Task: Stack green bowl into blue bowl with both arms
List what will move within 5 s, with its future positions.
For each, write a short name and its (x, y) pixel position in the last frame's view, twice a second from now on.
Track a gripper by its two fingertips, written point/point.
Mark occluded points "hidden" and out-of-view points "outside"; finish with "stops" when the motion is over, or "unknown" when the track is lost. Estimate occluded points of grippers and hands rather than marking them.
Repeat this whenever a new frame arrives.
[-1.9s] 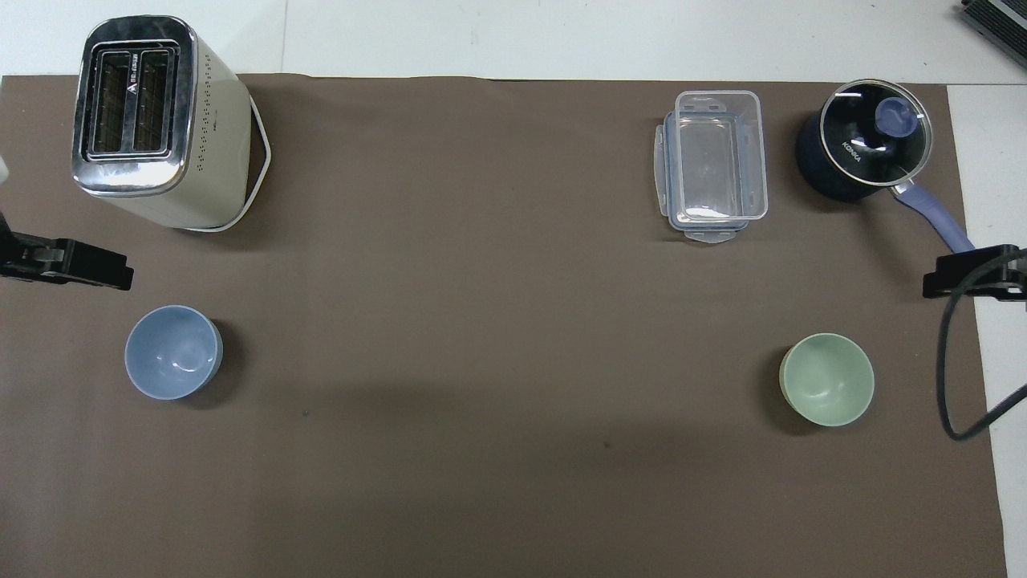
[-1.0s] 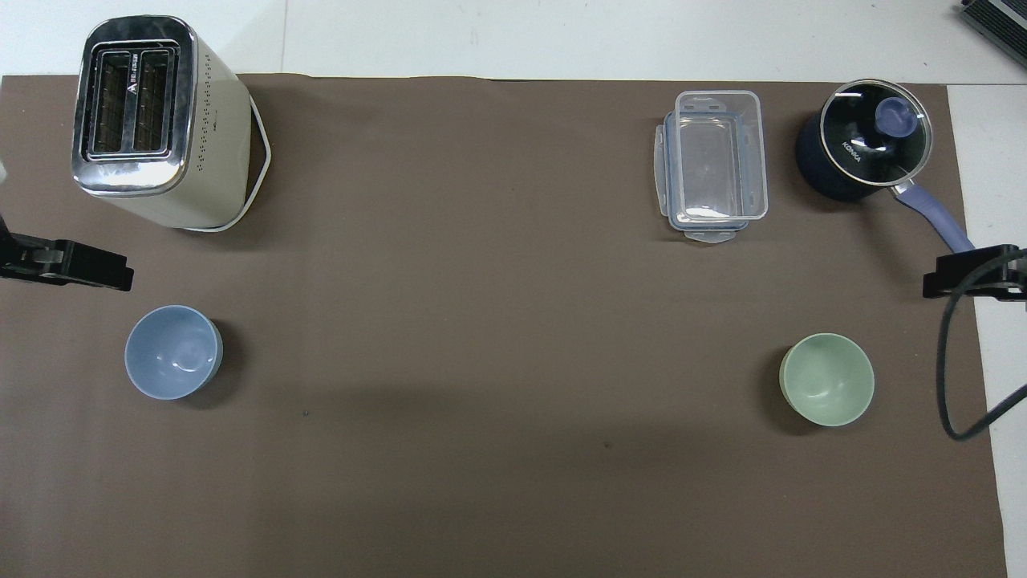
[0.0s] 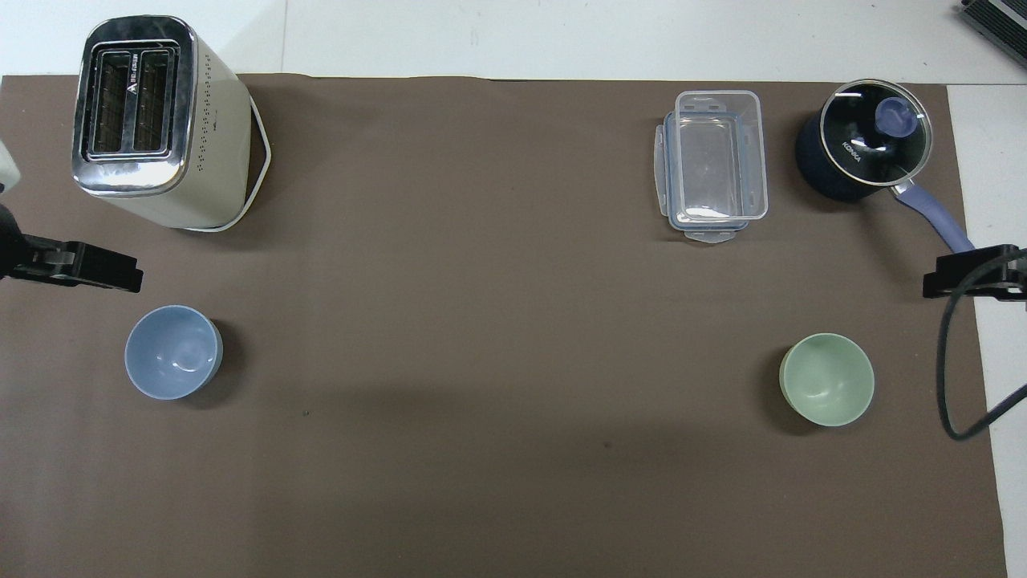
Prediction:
robot's left gripper: (132, 279)/(41, 272) (133, 280)/(42, 272) (136, 280)/(44, 272) (136, 280)/(45, 272) (145, 292)/(58, 284) (119, 311)/(44, 300) (94, 329)/(34, 318) (142, 346)/(90, 341) (156, 348)/(109, 346) (143, 347)/(135, 346) (133, 333)/(131, 333)

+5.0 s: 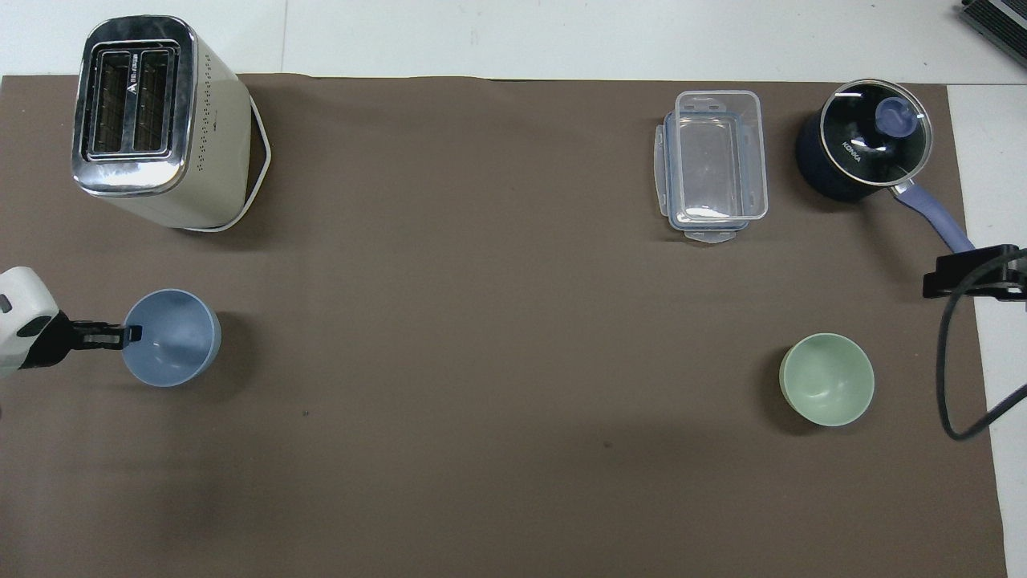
blue bowl: (170, 337) (268, 339) (415, 356) (482, 369) (489, 372) stops
robot's left gripper: (132, 332)/(130, 331) (219, 328)/(217, 328) (369, 348)/(367, 347) (448, 365)/(446, 365) (463, 364)/(429, 364) (374, 306)/(308, 306) (267, 277)/(190, 272) (194, 250)/(110, 243) (184, 253)/(100, 246) (176, 253)/(91, 245) (157, 258)/(72, 250)

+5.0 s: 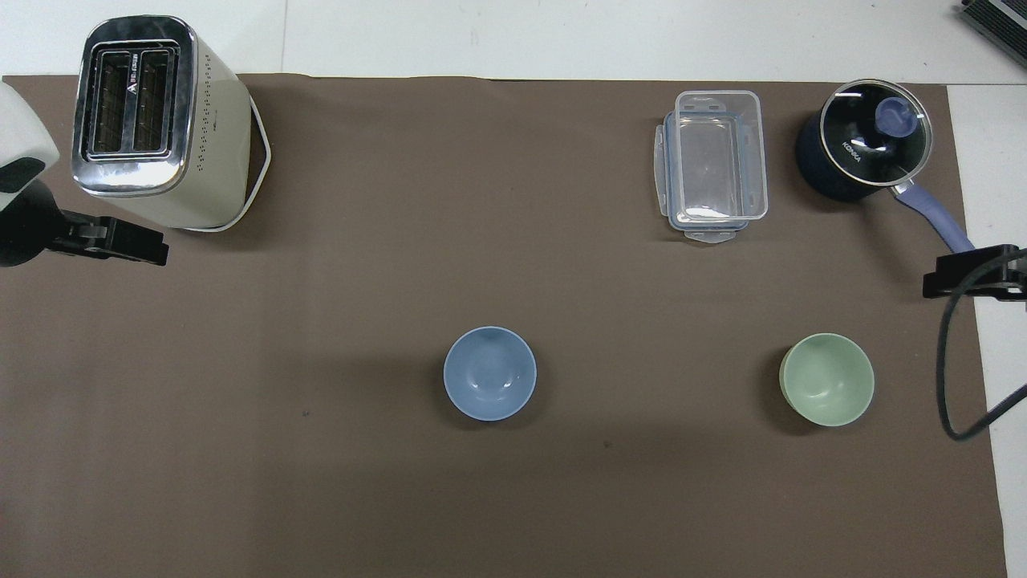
green bowl: (826, 379) (826, 379) (826, 379) (826, 379) (826, 379) (830, 379) (835, 368) (760, 328) (610, 341) (553, 347) (486, 369)
robot's right gripper: outside/(933, 286) outside/(940, 296) (977, 316)/(896, 313) (923, 340)/(862, 351) (903, 367)/(850, 385) (876, 378)/(857, 383) (889, 354)/(886, 355) (819, 311)/(815, 311) (630, 340)/(626, 340) (539, 358)/(536, 358) (542, 376)/(539, 376)

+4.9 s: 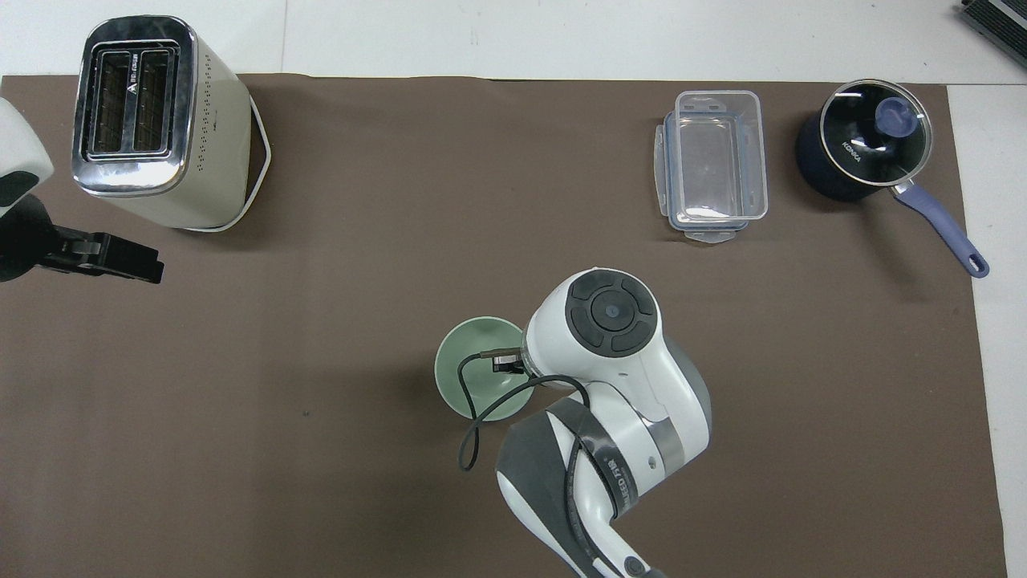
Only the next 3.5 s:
robot's right gripper: (542, 375)/(538, 375) (537, 384)/(533, 384) (536, 380)/(532, 380) (548, 370)/(518, 371) (630, 313)/(564, 310) (777, 278)/(698, 269) (954, 294)/(861, 280) (1025, 308)/(928, 297)

